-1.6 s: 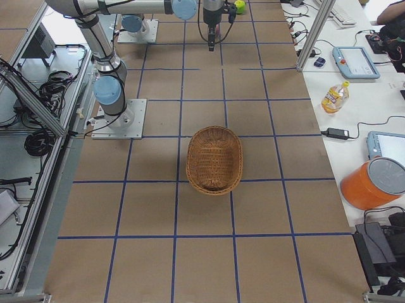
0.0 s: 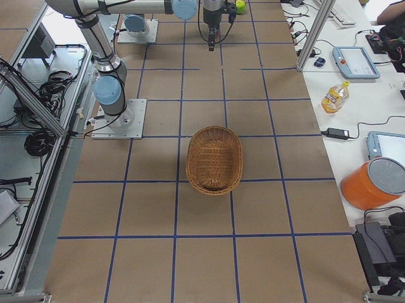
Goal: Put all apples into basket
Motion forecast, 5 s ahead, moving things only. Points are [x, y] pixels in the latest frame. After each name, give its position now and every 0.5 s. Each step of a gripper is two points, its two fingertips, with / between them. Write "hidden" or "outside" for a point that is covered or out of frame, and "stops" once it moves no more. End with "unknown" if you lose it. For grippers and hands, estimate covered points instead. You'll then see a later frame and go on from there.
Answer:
red-yellow apple: hidden hidden [223, 51] [226, 63] [228, 64] [228, 64] [228, 64] [229, 63] [229, 62] [231, 69] [233, 85]
robot's left gripper: [213, 28]/[215, 34] [216, 29]/[218, 34] [222, 47]/[225, 53] [225, 60]/[228, 67] [228, 56]/[232, 65] [230, 26]/[234, 34] outside/[223, 5] outside/[214, 4] [212, 2]/[214, 8] stops
robot's right gripper: [212, 37]/[212, 51] [212, 37]/[212, 51] [212, 38]/[212, 51] [213, 38]/[211, 51] [214, 38]/[214, 51] [227, 47]/[228, 60] [230, 51]/[230, 62] [229, 54]/[230, 65] [229, 57]/[230, 67] [235, 55]/[236, 64] [237, 74]/[238, 84]

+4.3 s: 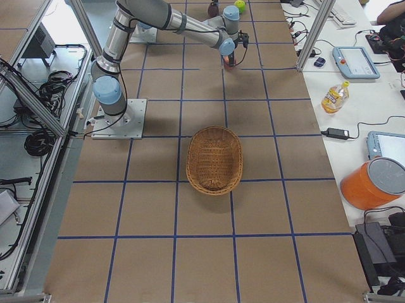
red-yellow apple: [229, 61] [232, 77] [232, 100] [224, 138] [218, 168] [218, 176] stops
dark red apple: [213, 10] [213, 10] [213, 10] [213, 10] [219, 15] [223, 31] [226, 52] [228, 60] [228, 63] stops
robot's left gripper: [213, 1]/[215, 7] [213, 1]/[215, 6] [212, 5]/[214, 10] [213, 7]/[215, 12] [217, 7]/[219, 11] [223, 35]/[227, 40] [227, 52]/[231, 57] [227, 54]/[232, 60] [234, 23]/[240, 28] outside outside
robot's right gripper: [230, 57]/[231, 66] [239, 61]/[239, 71] [233, 94]/[236, 105] [225, 133]/[229, 146] [218, 165]/[223, 179] [215, 164]/[224, 181] [219, 131]/[226, 147] [225, 95]/[230, 111] [224, 73]/[226, 87] [229, 56]/[228, 68] [231, 55]/[230, 66]

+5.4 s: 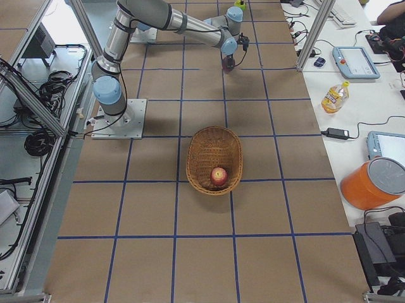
dark red apple: [228, 64] [228, 80] [228, 97] [228, 113] [220, 141] [216, 152] [215, 154] stops
green apple: [239, 7] [240, 8] [241, 9] [242, 11] [239, 35] [235, 51] [231, 59] hidden hidden [229, 63] [229, 63]
robot's left gripper: outside/[242, 4] [239, 3]/[240, 9] [239, 3]/[240, 9] [242, 5]/[242, 10] [240, 33]/[243, 40] [232, 52]/[236, 59] [228, 59]/[232, 66] [229, 53]/[232, 60] [231, 23]/[234, 30] outside outside
robot's right gripper: [228, 58]/[228, 68] [230, 59]/[230, 68] [238, 65]/[239, 75] [228, 104]/[232, 115] [217, 138]/[223, 151] [213, 146]/[220, 161] [217, 131]/[225, 147] [223, 92]/[229, 107] [229, 66]/[232, 80] [232, 51]/[232, 63] [229, 56]/[230, 66]

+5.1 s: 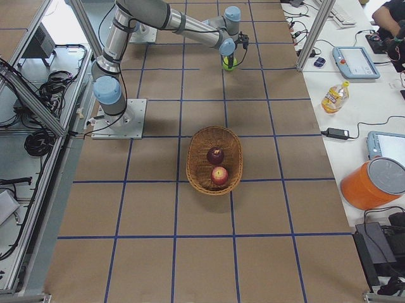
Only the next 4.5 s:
green apple: [229, 63] [230, 58] [228, 70] [224, 95] [219, 120] [218, 136] [222, 140] [226, 145] stops
robot's right gripper: [229, 57]/[230, 68] [230, 58]/[231, 67] [232, 55]/[233, 65] [226, 86]/[228, 97] [218, 122]/[222, 135] [215, 128]/[220, 143] [215, 112]/[220, 127] [214, 71]/[217, 87] [217, 40]/[217, 55] [224, 33]/[224, 46]

